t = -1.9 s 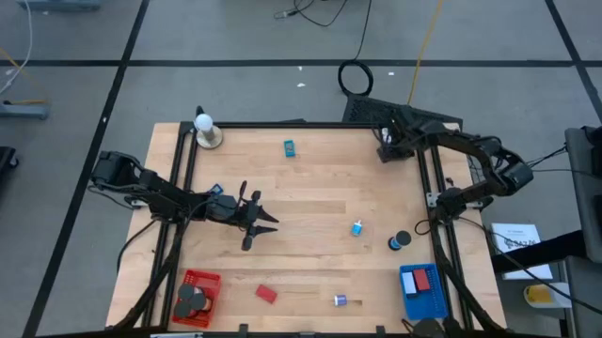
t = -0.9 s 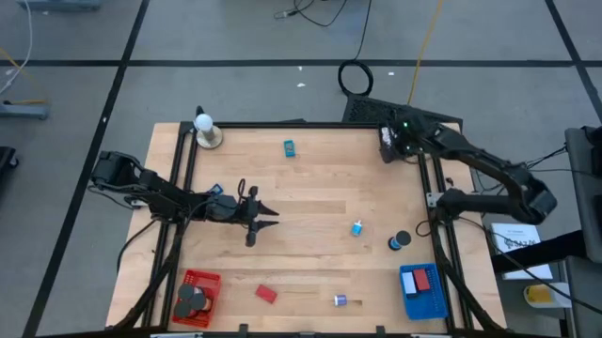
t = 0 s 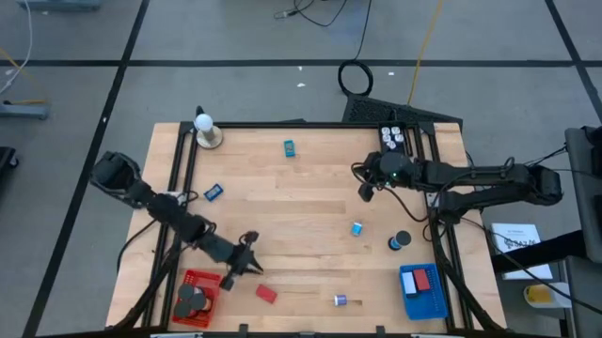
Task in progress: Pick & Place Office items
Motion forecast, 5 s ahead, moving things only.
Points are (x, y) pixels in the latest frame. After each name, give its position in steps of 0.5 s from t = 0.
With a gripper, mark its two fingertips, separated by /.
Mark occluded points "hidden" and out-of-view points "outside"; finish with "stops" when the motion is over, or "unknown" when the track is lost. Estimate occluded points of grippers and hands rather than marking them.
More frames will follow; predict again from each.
red rectangular eraser: (266, 294) (267, 293) (267, 293) (273, 283) (293, 257) (313, 253) (332, 256) stops
robot's left gripper: (264, 271)/(262, 274) (271, 275)/(261, 298) (269, 280)/(262, 297) (271, 277)/(267, 287) (290, 251)/(287, 260) (320, 248)/(317, 258) (334, 247)/(331, 260) (317, 250)/(315, 256) (286, 239)/(285, 241) (280, 244)/(279, 246) (280, 243)/(279, 246)
robot's right gripper: (353, 168)/(353, 168) (352, 167)/(352, 167) (352, 167)/(352, 167) (352, 167)/(352, 167) (351, 169)/(351, 169) (350, 169)/(350, 169) (350, 168)/(350, 168) (349, 176)/(349, 176) (345, 216)/(347, 213) (335, 258)/(344, 244) (332, 264)/(340, 249)

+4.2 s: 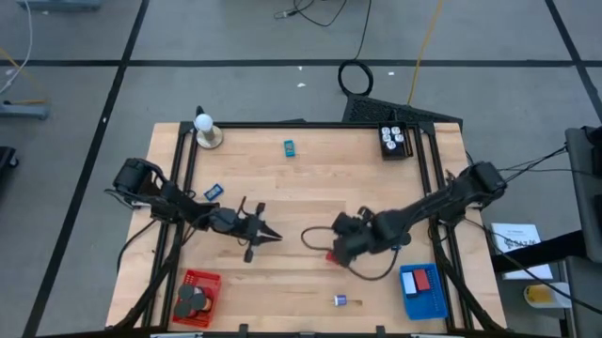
red rectangular eraser: (336, 257) (335, 257) (334, 256) (345, 262) (376, 295) hidden hidden hidden hidden hidden hidden
robot's right gripper: (340, 238)/(345, 230) (332, 263)/(341, 247) (333, 262)/(339, 250) (339, 269)/(345, 262) (385, 296)/(394, 293) (419, 291)/(429, 288) (431, 298)/(439, 290) (423, 300)/(426, 290) (429, 305)/(431, 294) (428, 310)/(430, 299) (427, 309)/(428, 298)

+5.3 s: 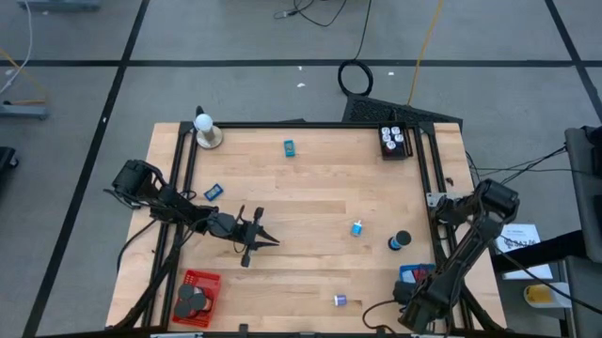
small light blue bottle with white cap: (357, 228) (357, 228) (357, 228) (357, 228) (357, 228) (357, 228) hidden hidden hidden (325, 224) hidden
robot's right gripper: (426, 309)/(427, 297) (426, 312)/(428, 299) (424, 307)/(424, 306) (367, 255)/(367, 255) (342, 232)/(343, 231) (353, 238)/(365, 231) (347, 231)/(357, 224) (325, 226)/(332, 215) (321, 226)/(329, 214) (323, 227)/(332, 216) (319, 227)/(324, 215)

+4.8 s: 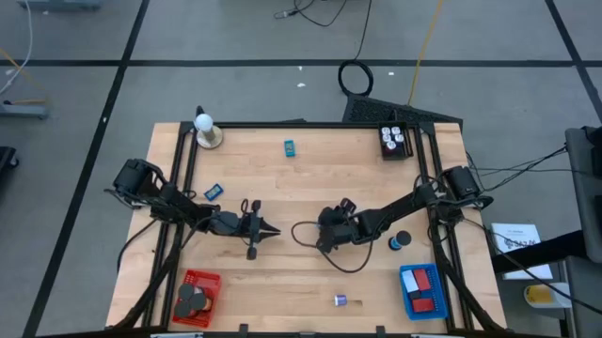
small light blue bottle with white cap: hidden hidden (315, 223) (308, 220) (304, 217) (304, 216) (299, 210) (294, 200) (298, 192) (302, 192) hidden
robot's left gripper: (281, 232)/(280, 234) (280, 232)/(280, 234) (282, 225)/(282, 227) (288, 216)/(288, 226) (303, 213)/(305, 225) (305, 217)/(306, 224) (304, 209)/(305, 215) (283, 194)/(285, 200) (290, 188)/(292, 196) (295, 188)/(297, 200) (287, 194)/(287, 205)
robot's right gripper: (318, 226)/(325, 215) (321, 228)/(325, 217) (316, 228)/(318, 221) (303, 221)/(305, 213) (301, 221)/(303, 212) (300, 220)/(302, 212) (303, 221)/(309, 207) (308, 219)/(315, 206) (313, 216)/(313, 214) (313, 218)/(313, 218) (313, 211)/(314, 209)

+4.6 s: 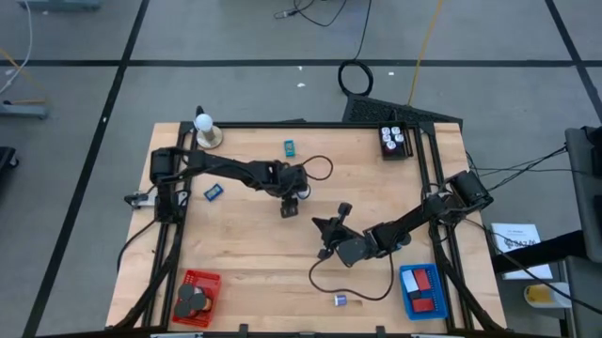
small light blue bottle with white cap: (303, 192) hidden hidden hidden hidden hidden hidden hidden hidden hidden (401, 149)
robot's left gripper: (294, 187)/(296, 200) (285, 199)/(285, 208) (270, 206)/(270, 207) stops
robot's right gripper: (313, 219)/(313, 218) (312, 207)/(313, 205) (313, 188)/(319, 182) (302, 196)/(311, 184) (300, 193)/(306, 185) (328, 181)/(332, 175) (391, 151)/(399, 148) (395, 145)/(403, 143) (394, 148)/(403, 146) (396, 141)/(406, 139) (397, 177)/(397, 176)

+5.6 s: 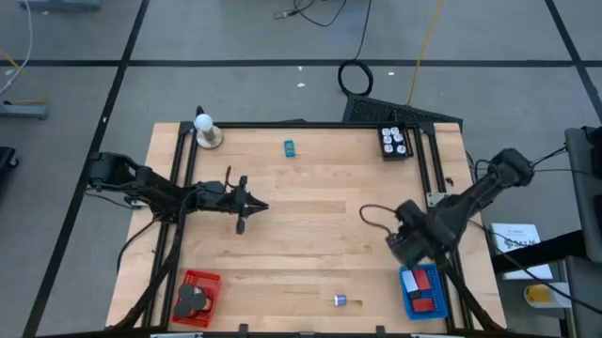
blue stamp with black knob: hidden hidden hidden hidden (313, 251) (279, 256) (276, 255) (275, 254) (274, 253) (272, 253) hidden
robot's left gripper: (269, 206)/(269, 208) (268, 207)/(268, 209) (268, 207)/(268, 209) (268, 205)/(268, 207) (267, 206)/(267, 208) (266, 210)/(266, 212) (266, 212)/(266, 214) (268, 218)/(268, 220) (269, 228)/(269, 230) (267, 236)/(270, 246) (272, 238)/(280, 262)
robot's right gripper: (408, 224)/(412, 221) (397, 240)/(414, 229) (395, 243)/(408, 232) (385, 242)/(393, 233) (310, 251)/(312, 239) (280, 260)/(278, 247) (275, 262)/(273, 245) (297, 251)/(296, 239) (321, 232)/(321, 231) stops

